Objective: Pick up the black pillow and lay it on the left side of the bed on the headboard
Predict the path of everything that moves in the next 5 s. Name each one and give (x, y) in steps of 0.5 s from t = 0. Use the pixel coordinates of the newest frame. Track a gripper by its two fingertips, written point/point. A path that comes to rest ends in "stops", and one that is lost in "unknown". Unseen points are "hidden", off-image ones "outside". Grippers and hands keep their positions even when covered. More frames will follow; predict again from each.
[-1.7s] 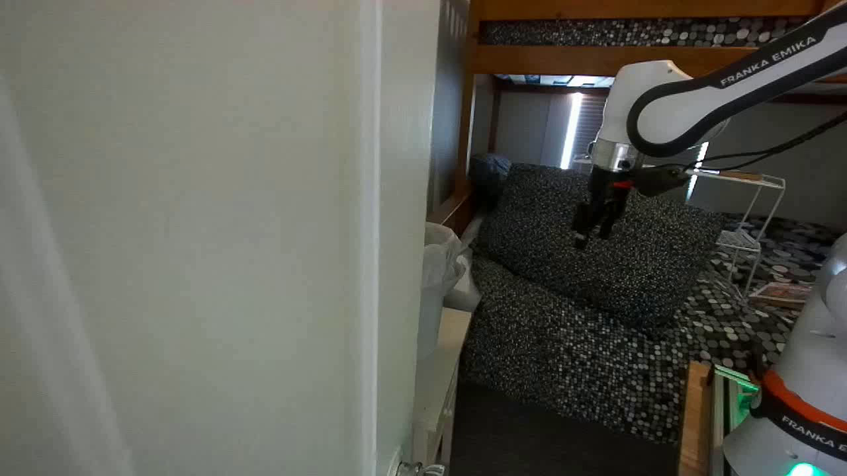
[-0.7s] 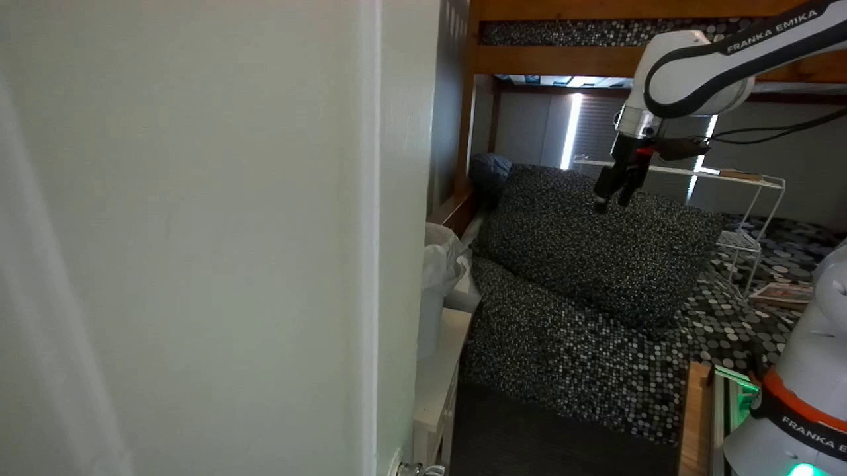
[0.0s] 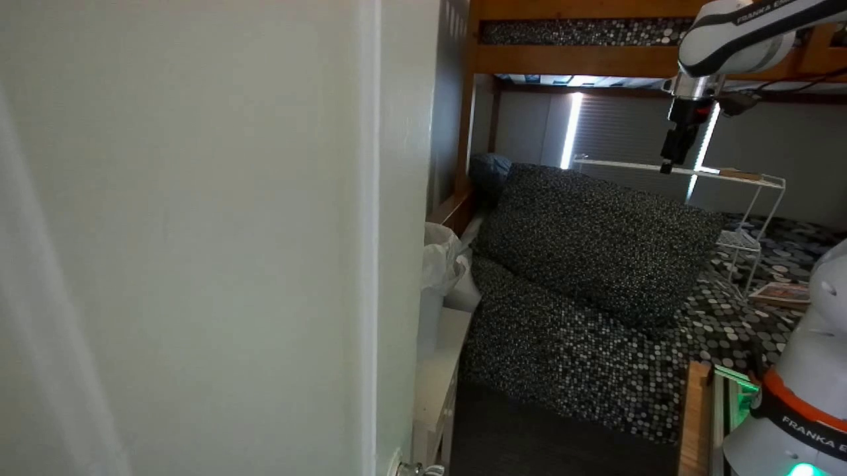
black patterned pillow: (598, 243) (598, 243) (598, 243) (598, 243) (598, 243) (598, 243) (598, 243) (605, 239) (618, 231) (620, 210) (598, 167)
gripper: (677, 165)/(665, 174) (671, 161)/(660, 173) (660, 161)/(651, 171) (648, 175)/(641, 181) (646, 188)/(636, 194) (636, 193)/(624, 199) (627, 201)/(617, 206) (628, 201)/(626, 202) (633, 182)/(632, 182) (619, 135)/(617, 134) (592, 110)/(589, 110)

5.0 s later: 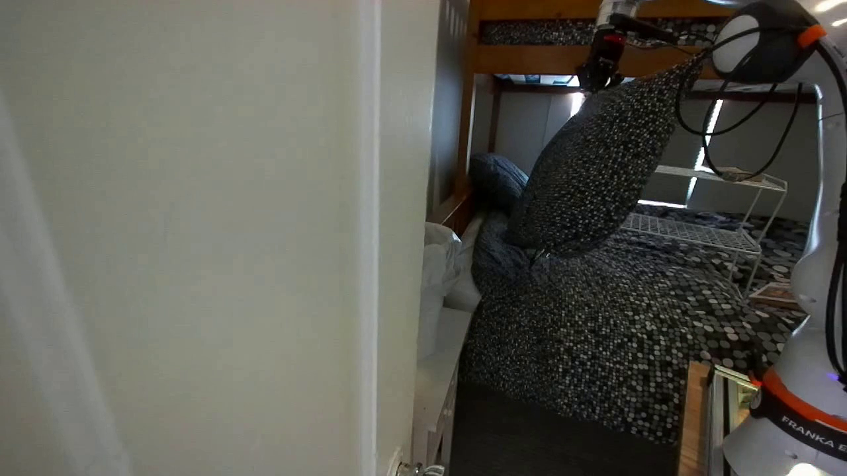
black patterned pillow: (598, 167) (571, 159) (564, 163) (548, 186) (529, 213) (535, 232) (551, 248) (557, 255) stops
gripper: (592, 110)/(589, 110) (568, 101)/(566, 100) (562, 109)/(560, 108) (548, 118)/(546, 117) (526, 117)/(524, 116) (538, 89)/(535, 88) (556, 109)/(538, 107) (554, 127)/(527, 126) (553, 130)/(526, 130) (552, 170)/(525, 175) (548, 199)/(521, 208)

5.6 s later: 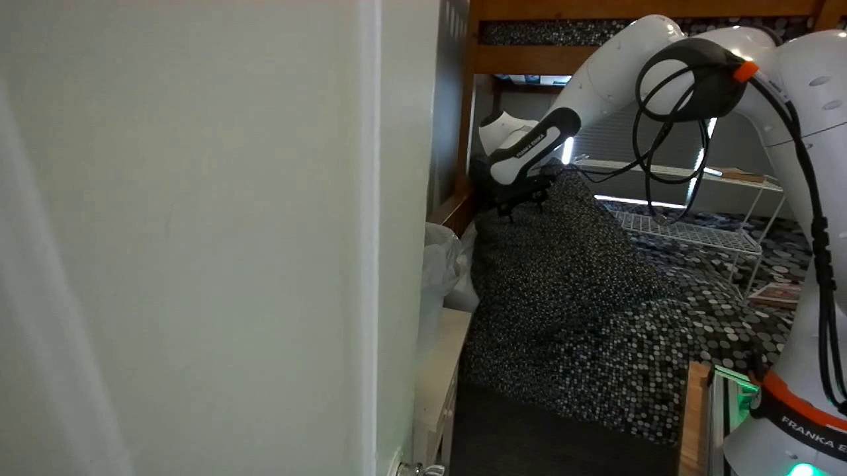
black patterned pillow: (557, 255) (557, 255) (557, 255) (557, 255) (557, 255) (555, 255) (541, 245) (515, 224) (487, 208) (488, 207) (496, 213)
gripper: (540, 210)/(514, 221) (535, 213)/(509, 222) (526, 226)/(502, 236) (521, 233)/(499, 243) (523, 237)/(514, 242) (516, 233)/(515, 233) (507, 207)/(505, 208) (501, 167)/(500, 167) (504, 150)/(503, 150) (505, 141)/(504, 141) (495, 167)/(494, 166)

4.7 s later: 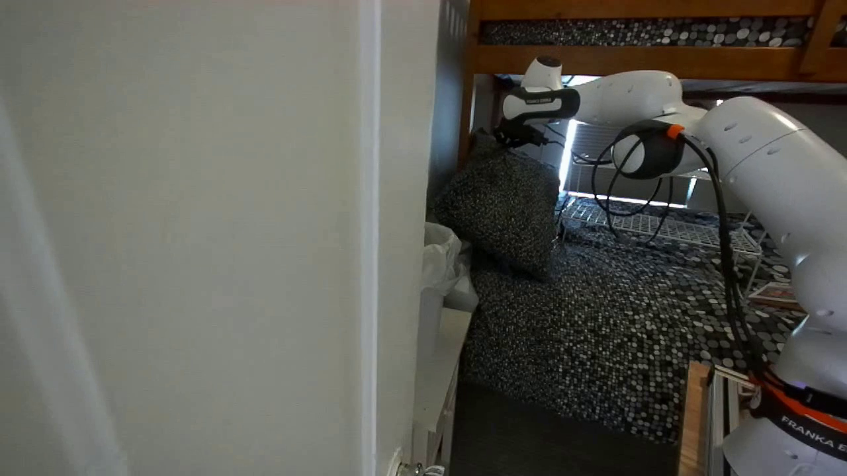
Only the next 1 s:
gripper: (503, 153)/(502, 152) (499, 174)/(491, 171) (527, 175)/(505, 174)

